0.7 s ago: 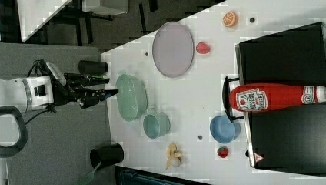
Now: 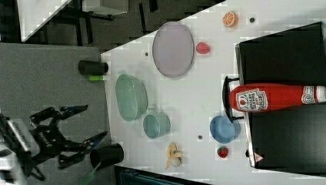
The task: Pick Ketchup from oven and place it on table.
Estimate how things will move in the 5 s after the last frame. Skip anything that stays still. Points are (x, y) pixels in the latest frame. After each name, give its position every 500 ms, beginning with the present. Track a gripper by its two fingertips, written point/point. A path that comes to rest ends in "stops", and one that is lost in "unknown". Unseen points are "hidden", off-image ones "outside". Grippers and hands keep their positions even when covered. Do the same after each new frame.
red ketchup bottle: (274, 97) (274, 97) (274, 98) (275, 100) (277, 100) (273, 98) (250, 96) (207, 87) (148, 70) (170, 81) (191, 92)
black two-finger gripper: (88, 107)/(107, 132) (156, 102)/(171, 133) (208, 96)/(219, 130) (246, 88)/(253, 125) (259, 85)/(263, 119) (253, 84)/(255, 114) (228, 85)/(230, 114) (185, 81)/(191, 106) (133, 71)/(146, 91) (156, 82)/(166, 99) (179, 93)/(187, 107)

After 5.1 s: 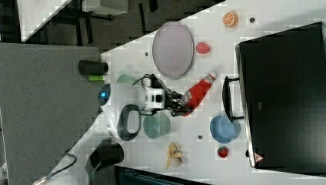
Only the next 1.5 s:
red ketchup bottle: (197, 95) (199, 97) (201, 99) (203, 101)
black two-finger gripper: (185, 96)/(192, 109) (161, 87)/(170, 101) (136, 78)/(148, 93) (115, 70)/(129, 86)

